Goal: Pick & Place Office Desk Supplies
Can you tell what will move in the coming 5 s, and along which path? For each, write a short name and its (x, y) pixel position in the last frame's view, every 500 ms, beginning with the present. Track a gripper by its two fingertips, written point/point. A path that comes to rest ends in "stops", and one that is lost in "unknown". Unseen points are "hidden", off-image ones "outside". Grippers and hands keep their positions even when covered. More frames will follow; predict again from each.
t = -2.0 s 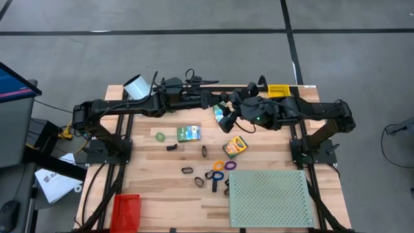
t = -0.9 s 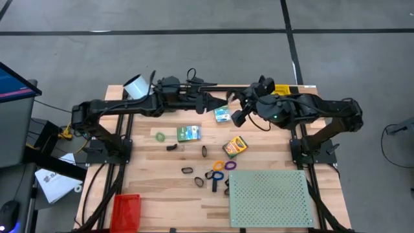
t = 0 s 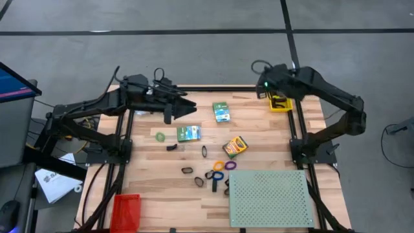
black hair tie: hidden (283, 91) (283, 92) (283, 92) (281, 90) (275, 96) hidden hidden hidden hidden (274, 96)
robot's left gripper: (196, 105)/(197, 110) (196, 119)/(197, 124) (196, 122)/(197, 127) (196, 122)/(197, 127) (196, 122)/(197, 127) (196, 122)/(197, 127) (187, 137)/(188, 143) (162, 150)/(166, 156) (172, 149)/(177, 154) (173, 145)/(175, 147) (192, 145)/(192, 145)
robot's right gripper: (274, 86)/(274, 86) (280, 90)/(280, 90) (278, 91)/(278, 91) (280, 89)/(280, 89) (278, 90)/(281, 90) (277, 90)/(284, 90) (269, 90)/(275, 91) (264, 99)/(267, 100) (259, 97)/(262, 98) (259, 95)/(261, 96) (253, 105)/(254, 104)

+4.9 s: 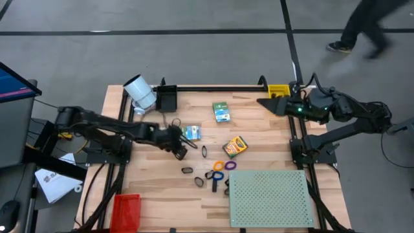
black hair tie: hidden (197, 113) (210, 109) (210, 107) (210, 106) (210, 105) (216, 97) (227, 84) hidden hidden (283, 80)
robot's left gripper: (185, 149)/(185, 149) (199, 112)/(199, 112) (211, 106)/(211, 106) (211, 103)/(211, 103) (211, 102)/(211, 102) (211, 103)/(211, 103) (211, 103)/(211, 103) (213, 115)/(211, 115) (214, 120)/(210, 120) (213, 120)/(209, 120) (207, 115)/(201, 116)
robot's right gripper: (256, 101)/(258, 100) (234, 123)/(235, 118) (218, 122)/(221, 113) (217, 116)/(222, 105) (209, 116)/(213, 106) (210, 112)/(214, 104) (212, 107)/(212, 107) (224, 89)/(224, 89) (266, 82)/(266, 82) (280, 75)/(280, 75) (284, 80)/(284, 80)

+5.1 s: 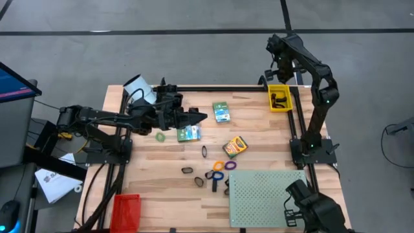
black hair tie: (283, 80) (284, 82) (285, 87) (285, 94) (285, 102) (285, 102) (285, 102) (285, 102) (285, 102) (285, 102) hidden
black hair tie: (187, 170) (187, 170) (187, 170) (187, 170) (187, 170) (187, 170) (187, 170) hidden (187, 170) hidden (212, 128)
robot's left gripper: (207, 115)/(201, 116) (207, 114)/(201, 115) (207, 114)/(201, 115) (207, 115)/(201, 116) (213, 131)/(209, 133) (176, 165)/(176, 171) (182, 170)/(182, 179) (190, 164)/(190, 174) (188, 166)/(189, 170) (203, 155)/(203, 155) (213, 129)/(213, 129)
robot's right gripper: (285, 82)/(285, 82) (287, 85)/(287, 85) (284, 86)/(288, 85) (285, 84)/(288, 84) (259, 67)/(262, 68) (235, 71)/(236, 70) (236, 74)/(236, 73) (236, 74)/(236, 73) (237, 75)/(237, 74) (239, 99)/(240, 96) (237, 129)/(235, 124)

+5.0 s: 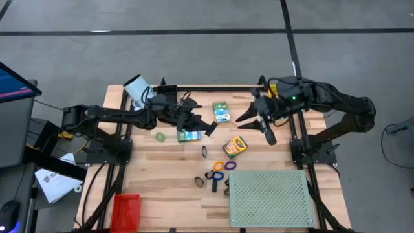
black hair tie: (212, 128) (217, 127) (217, 130) (216, 131) (215, 132) hidden hidden hidden (283, 87) stops
robot's left gripper: (213, 129)/(213, 129) (219, 128)/(219, 128) (219, 131)/(219, 131) (218, 132)/(218, 132) (218, 131)/(218, 131) (215, 141)/(213, 141) (202, 146)/(197, 147) (202, 140)/(198, 141) (199, 134)/(195, 135) (198, 129)/(193, 130) (198, 129)/(193, 130)
robot's right gripper: (237, 129)/(235, 124) (223, 130)/(222, 123) (221, 125)/(220, 119) (220, 125)/(219, 119) (217, 125)/(217, 125) (229, 110)/(229, 110) (256, 94)/(256, 94) (273, 88)/(273, 88) (287, 85)/(287, 85) stops

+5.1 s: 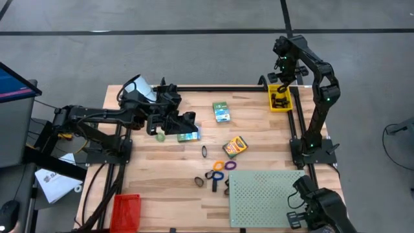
black hair tie: (204, 151) (204, 151) (204, 151) (204, 151) (204, 151) (204, 151) (204, 151) (204, 151) (209, 150) (211, 140) (214, 114)
robot's left gripper: (198, 129)/(193, 130) (197, 129)/(192, 130) (197, 129)/(193, 130) (198, 135)/(193, 136) (171, 170)/(170, 174) (197, 153)/(200, 157) (201, 148)/(205, 151) (199, 146)/(204, 149) (205, 147)/(205, 147) (216, 141)/(216, 141) (221, 112)/(221, 112)
robot's right gripper: (285, 87)/(285, 87) (282, 87)/(285, 86) (282, 85)/(285, 85) (256, 71)/(258, 71) (234, 79)/(235, 79) (230, 79)/(229, 78) (235, 79)/(233, 78) (236, 84)/(234, 83) (237, 86)/(234, 85) (233, 117)/(232, 114) (231, 130)/(231, 118)

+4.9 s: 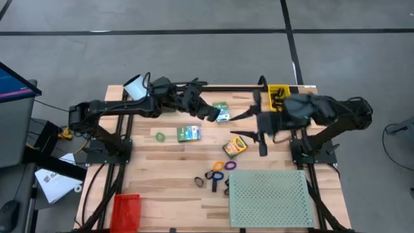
black hair tie: (213, 115) (216, 112) (216, 113) (216, 113) (224, 108) (246, 83) hidden (279, 79) (287, 84) (283, 90) (282, 91)
robot's left gripper: (220, 113)/(220, 113) (222, 106)/(222, 106) (222, 109)/(222, 109) (222, 109)/(222, 109) (219, 113)/(218, 112) (202, 127)/(199, 126) (193, 131)/(189, 131) (194, 128)/(190, 129) (194, 127)/(190, 128) (192, 124)/(188, 125) (192, 124)/(188, 124)
robot's right gripper: (230, 132)/(229, 121) (219, 131)/(219, 120) (211, 118)/(211, 109) (211, 116)/(211, 115) (219, 110)/(219, 110) (243, 83)/(243, 83) (257, 57)/(258, 56) (272, 74)/(272, 74) (286, 85)/(286, 85) (286, 90)/(286, 90) (284, 90)/(286, 89)

